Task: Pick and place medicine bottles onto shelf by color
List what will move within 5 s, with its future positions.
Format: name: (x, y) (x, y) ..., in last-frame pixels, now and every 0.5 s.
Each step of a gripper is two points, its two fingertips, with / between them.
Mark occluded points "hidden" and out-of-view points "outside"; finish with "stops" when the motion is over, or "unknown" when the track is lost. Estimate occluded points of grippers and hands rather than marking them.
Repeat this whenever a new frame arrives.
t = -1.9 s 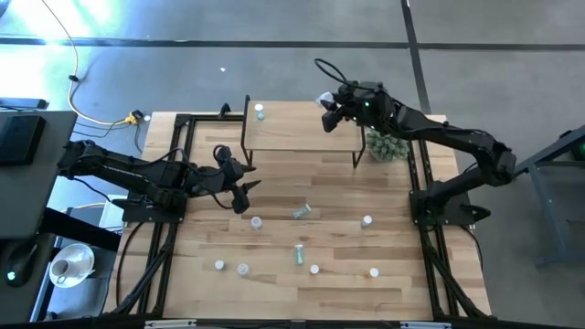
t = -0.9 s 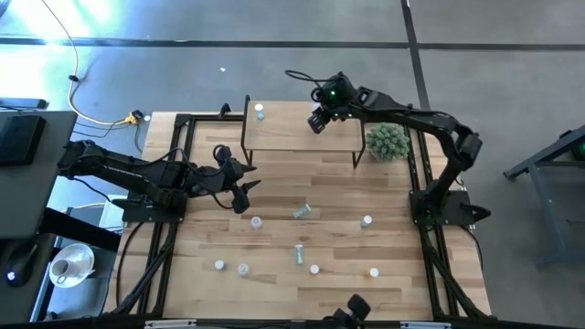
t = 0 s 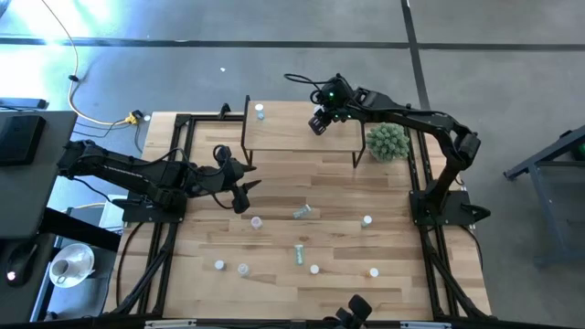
robot's left gripper: (257, 169)/(261, 180) (257, 169)/(261, 180) (257, 169)/(261, 180) (256, 169)/(261, 180) (257, 170)/(261, 181) (261, 183)/(264, 195) (251, 199)/(253, 211) (236, 215)/(237, 226) (221, 234)/(223, 245) (219, 244)/(221, 254) (223, 249)/(220, 263)
robot's right gripper: (315, 115)/(321, 110) (314, 113)/(322, 106) (319, 123)/(326, 114) (333, 160)/(337, 149) (348, 183)/(351, 172) (337, 183)/(339, 171) (334, 191)/(336, 179) (334, 195)/(335, 182) stops

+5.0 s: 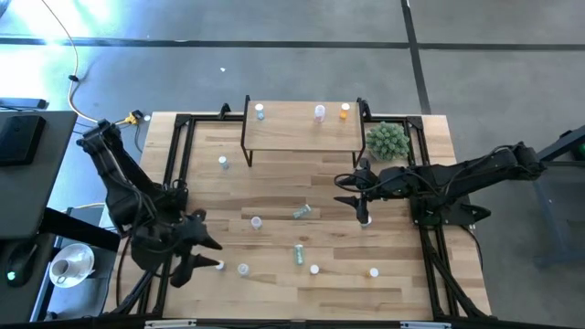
robot's left gripper: (223, 249)/(220, 263) (223, 246)/(218, 261) (223, 239)/(220, 254) (222, 251)/(221, 265) (215, 246)/(219, 258) (212, 251)/(219, 261) (214, 255)/(221, 264) (217, 259)/(224, 268) stops

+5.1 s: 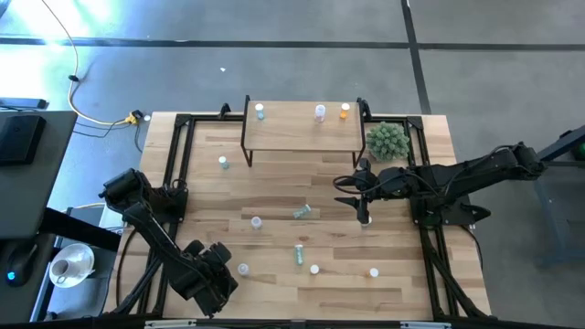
robot's left gripper: (218, 262)/(223, 268) (218, 257)/(222, 263) (223, 223)/(226, 229) (232, 177)/(236, 183) (248, 129)/(252, 135) (265, 120)/(269, 125) (253, 123)/(257, 128) (256, 130)/(259, 136) (254, 132)/(258, 138) (254, 131)/(257, 137) (254, 126)/(258, 131)

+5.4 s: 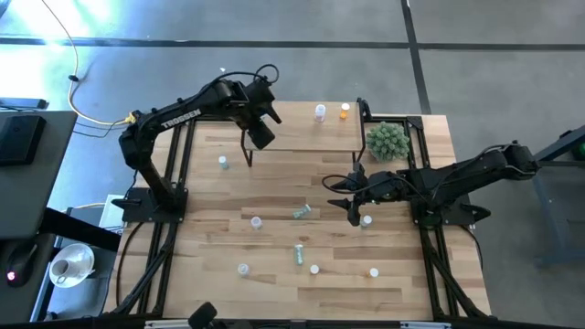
robot's left gripper: (256, 126)/(259, 130) (256, 126)/(260, 130) (257, 126)/(261, 131) (256, 127)/(261, 133) (256, 120)/(263, 129) (251, 114)/(258, 124) (247, 130)/(253, 140) (255, 151)/(259, 162) (265, 173)/(266, 185) (265, 178)/(266, 190) (265, 178)/(266, 190)
robot's right gripper: (327, 200)/(329, 188) (327, 200)/(329, 188) (327, 200)/(329, 188) (327, 200)/(329, 188) (327, 200)/(329, 188) (327, 200)/(329, 188) (327, 201)/(329, 189) (333, 203)/(336, 193) (348, 213)/(354, 204) (360, 212)/(368, 204) (361, 219)/(369, 212)

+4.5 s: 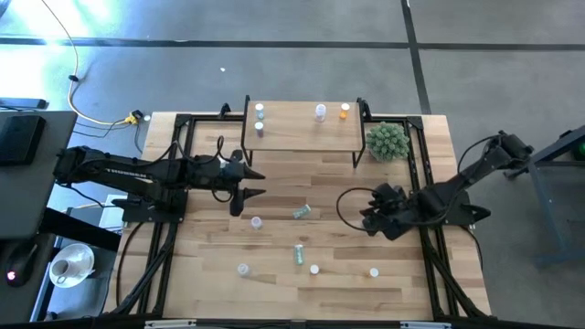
green bottle with white cap: hidden hidden (366, 221) (364, 221) (349, 209) (323, 179) (315, 126) (297, 88) hidden hidden hidden
robot's right gripper: (360, 212)/(368, 204) (361, 219)/(369, 212) (361, 222)/(370, 215) (363, 221)/(368, 218) (346, 214)/(351, 210) (320, 180)/(324, 175) (312, 127)/(317, 123) (298, 83)/(304, 80) (286, 103)/(290, 100) (288, 111)/(292, 107) (287, 115)/(290, 111)

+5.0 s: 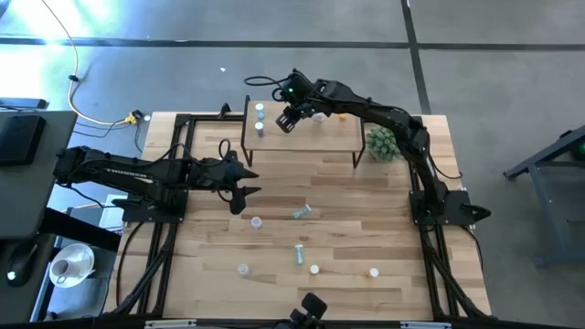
robot's left gripper: (259, 177)/(261, 188) (259, 177)/(261, 188) (259, 177)/(261, 188) (253, 175)/(256, 186) (250, 176)/(253, 187) (248, 177)/(251, 188) (240, 178)/(244, 188) (232, 176)/(237, 186) (233, 180)/(237, 190) (237, 182)/(240, 192) (239, 193)/(240, 204)
robot's right gripper: (287, 115)/(290, 111) (287, 115)/(291, 111) (284, 116)/(292, 108) (287, 106)/(294, 97) (306, 132)/(312, 122) (315, 151)/(319, 139) (312, 161)/(315, 149) (311, 168)/(314, 155) (310, 179)/(312, 166) (340, 187)/(343, 174) (347, 190)/(352, 179)

